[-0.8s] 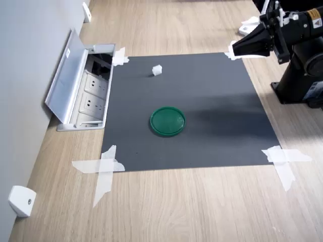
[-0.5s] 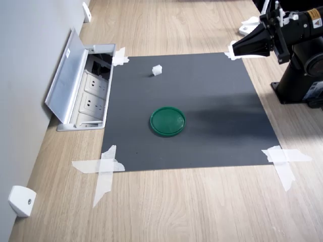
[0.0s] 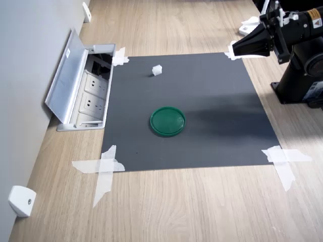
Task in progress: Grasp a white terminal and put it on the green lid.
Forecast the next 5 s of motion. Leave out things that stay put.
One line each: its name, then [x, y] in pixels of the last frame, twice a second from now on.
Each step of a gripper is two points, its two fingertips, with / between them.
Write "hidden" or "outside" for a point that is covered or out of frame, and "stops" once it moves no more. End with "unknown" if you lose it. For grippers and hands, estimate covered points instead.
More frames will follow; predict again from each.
black robot gripper: [233, 47]/[234, 53] [233, 47]/[234, 53] [233, 47]/[234, 53] [234, 45]/[236, 51] [235, 35]/[237, 40] [224, 26]/[228, 33] [202, 34]/[210, 44] [180, 42]/[191, 55] [160, 49]/[171, 63] [156, 62]/[165, 74] [155, 69]/[160, 75]

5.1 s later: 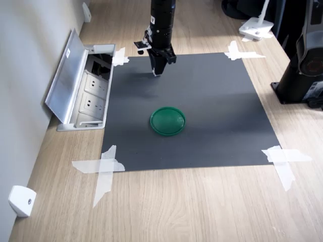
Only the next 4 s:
white terminal: [157, 71] [164, 86] [171, 101] [168, 110] [168, 113] stops
black robot gripper: [155, 70]/[158, 75] [161, 86]/[166, 90] [168, 101]/[173, 105] [165, 110]/[170, 114] outside outside outside [231, 21]/[233, 28] [231, 39]/[232, 45]

